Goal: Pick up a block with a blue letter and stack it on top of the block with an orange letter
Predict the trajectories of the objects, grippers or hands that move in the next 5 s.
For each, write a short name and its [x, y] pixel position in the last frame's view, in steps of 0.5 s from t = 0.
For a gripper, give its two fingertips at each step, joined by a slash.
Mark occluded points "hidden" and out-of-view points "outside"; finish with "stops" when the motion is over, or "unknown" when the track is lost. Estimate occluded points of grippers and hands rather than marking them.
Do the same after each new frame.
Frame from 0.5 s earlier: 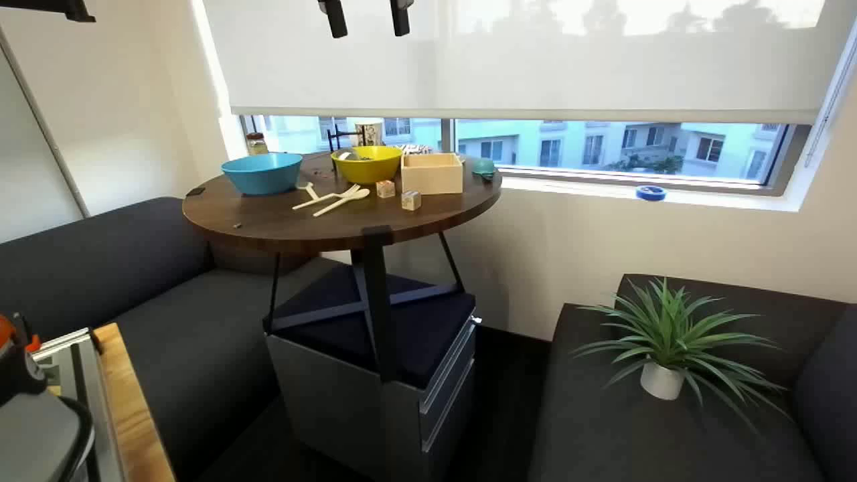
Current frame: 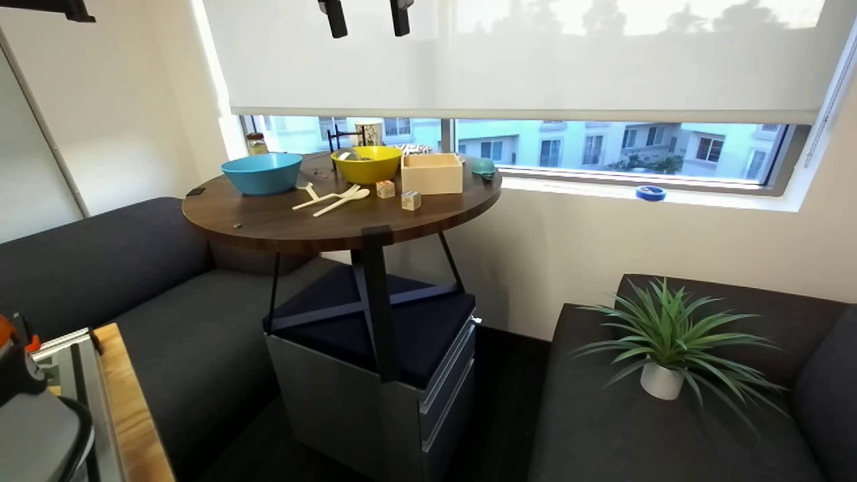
wooden block with blue letter: [411, 201] [411, 201] [411, 201] [411, 201] [411, 201] [411, 201] [411, 201] [410, 200] [397, 186] [378, 166] [377, 167]
gripper: [401, 36]/[344, 39] [401, 36]/[344, 39] [391, 84]/[342, 82] [396, 152]/[357, 146] [401, 192]/[363, 183] [413, 194]/[376, 187] [420, 198]/[397, 194] [423, 198]/[405, 195] [407, 189]/[394, 188] [389, 161]/[377, 160] [385, 165]/[375, 163]

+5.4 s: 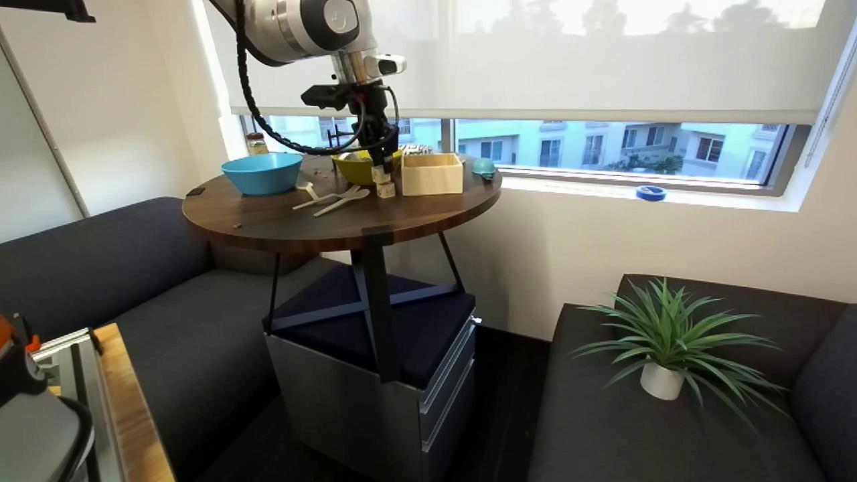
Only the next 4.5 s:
gripper: [389, 172]/[381, 170] [394, 175]/[387, 173] [395, 173]/[388, 171] [395, 174]/[389, 171] [395, 173]/[389, 171] [394, 174]/[388, 171] [393, 174]/[387, 171] [392, 176]/[381, 171] [391, 161]/[372, 154] [365, 87]/[334, 81]

